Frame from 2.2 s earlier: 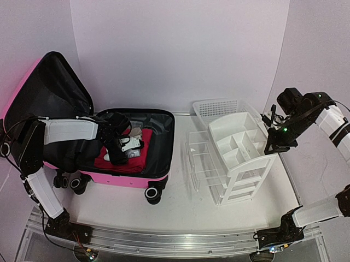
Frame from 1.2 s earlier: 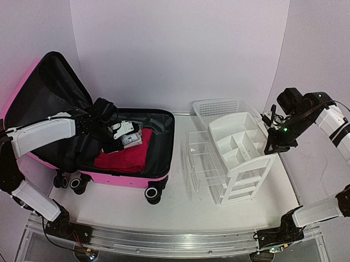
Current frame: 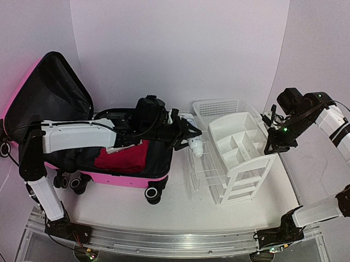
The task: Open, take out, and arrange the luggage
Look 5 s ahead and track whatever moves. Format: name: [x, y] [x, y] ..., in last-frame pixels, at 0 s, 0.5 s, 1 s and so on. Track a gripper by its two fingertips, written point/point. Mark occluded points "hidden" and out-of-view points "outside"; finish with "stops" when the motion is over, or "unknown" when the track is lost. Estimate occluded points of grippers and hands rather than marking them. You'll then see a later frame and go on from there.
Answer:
white spray bottle: [193, 135] [197, 141] [199, 148] [200, 154] stops
long white box: [124, 144] [124, 144] [124, 144] [124, 144] [124, 144] [124, 144] [124, 143] [125, 134] [158, 116] [193, 133] hidden
robot's left gripper: [194, 140]/[200, 133] [205, 149]/[212, 140] [201, 139]/[211, 130] [160, 129]/[175, 138] [115, 138]/[123, 151] [120, 139]/[125, 149] [123, 143]/[126, 148] [123, 138]/[126, 142] [153, 103]/[157, 100] [197, 141]/[201, 137] [202, 150]/[212, 141]

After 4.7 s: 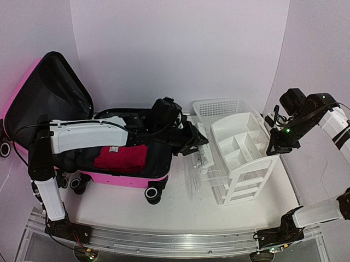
clear top drawer: [208, 160] [208, 160] [213, 160] [227, 160] [234, 160] [234, 161] [234, 161] [237, 161] stops
robot's left gripper: [201, 147]/[207, 142] [197, 146]/[207, 139] [181, 145]/[185, 145] [200, 153]/[203, 153] [217, 150]/[221, 149] [197, 153]/[208, 156] [206, 164]/[208, 164] [218, 160]/[223, 160] [205, 159]/[216, 159] [208, 160]/[214, 159] [210, 163]/[216, 162]

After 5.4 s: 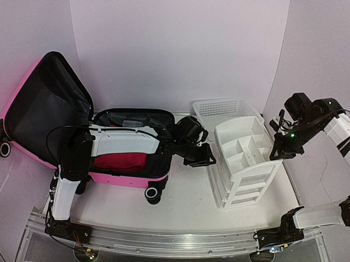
robot's left gripper: [209, 165]/[215, 163] [204, 162]/[212, 162] [185, 168]/[199, 171] [201, 166]/[216, 165] [201, 167]/[215, 165] [200, 163]/[214, 163] [182, 172]/[197, 178] [180, 148]/[195, 151] [177, 151]/[192, 155] [175, 153]/[189, 157] [172, 150]/[186, 154]
robot's right gripper: [271, 158]/[272, 158] [271, 158]/[272, 158] [271, 158]/[273, 158] [271, 158]/[272, 158] [271, 158]/[273, 158] [271, 158]/[273, 158] [271, 158]/[273, 158] [269, 136]/[284, 138] [273, 141]/[281, 150] [256, 162]/[259, 173] [248, 162]/[251, 174]

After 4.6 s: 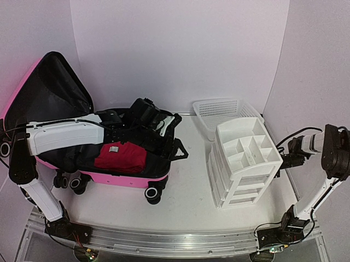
clear middle drawer: [236, 172] [230, 173] [224, 173] [221, 174] [221, 174] [221, 174] [221, 174] [221, 174] [214, 174] [210, 175] [210, 175]
robot's left gripper: [173, 152]/[187, 156] [172, 150]/[186, 154] [175, 151]/[188, 155] [177, 152]/[190, 154] [169, 152]/[188, 154] [176, 159]/[194, 158] [185, 160]/[203, 159] [189, 166]/[206, 167] [176, 163]/[194, 167] [164, 142]/[187, 150] [120, 127]/[138, 125]
robot's right gripper: [255, 162]/[257, 172] [247, 163]/[251, 176] [241, 164]/[243, 177] [240, 162]/[242, 176] [258, 154]/[266, 167] [262, 125]/[274, 130] [262, 146]/[272, 146] [264, 146]/[269, 145] [266, 145]/[270, 144] stops

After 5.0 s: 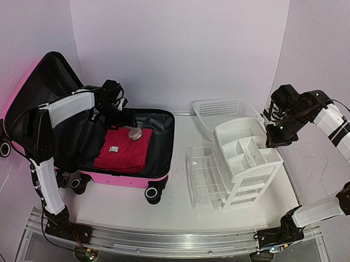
round pink compact: [135, 133] [135, 133] [137, 132] [156, 137] [207, 167] [208, 175] [206, 178] [205, 180] hidden hidden hidden
clear middle drawer: [210, 175] [210, 175] [210, 175] [210, 175] [210, 175] [210, 175] [210, 175] [210, 175] [228, 174] [237, 174] [238, 174]
robot's left gripper: [120, 129]/[137, 127] [128, 138]/[142, 136] [129, 136]/[141, 134] [152, 133]/[164, 138] [200, 166]/[210, 177] [203, 171]/[212, 183] [194, 162]/[206, 177] [176, 162]/[184, 166] [197, 170]/[205, 173] [205, 174]/[216, 177] [199, 175]/[213, 178]

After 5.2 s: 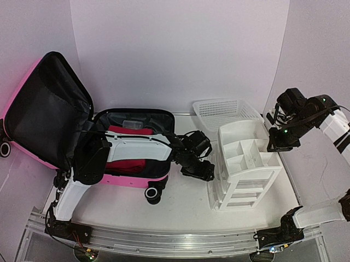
small translucent container: [132, 124] [132, 124] [132, 124] [132, 124] [132, 124] [132, 124] [132, 124] [132, 124] [132, 104] [142, 99] [180, 161]
clear top drawer: [242, 164] [242, 164] [244, 165] stops
clear middle drawer: [238, 174] [238, 174] [241, 175] stops
clear bottom drawer: [231, 183] [222, 183] [215, 184] [213, 184] [212, 185] [212, 185] [211, 185] [210, 185] stops
robot's left gripper: [198, 176]/[212, 180] [188, 173]/[203, 178] [181, 171]/[195, 178] [178, 157]/[196, 168] [123, 105]/[141, 108] [129, 113]/[136, 125] [137, 115]/[137, 128] [137, 119]/[137, 129] [136, 114]/[136, 123] [144, 80]/[149, 81] [180, 160]/[189, 157]
robot's right gripper: [268, 150]/[272, 150] [269, 150]/[273, 149] [277, 150]/[279, 150] [277, 151]/[279, 151] [276, 151]/[279, 151] [276, 151]/[279, 151] [276, 151]/[278, 150] [275, 150]/[277, 150] stops

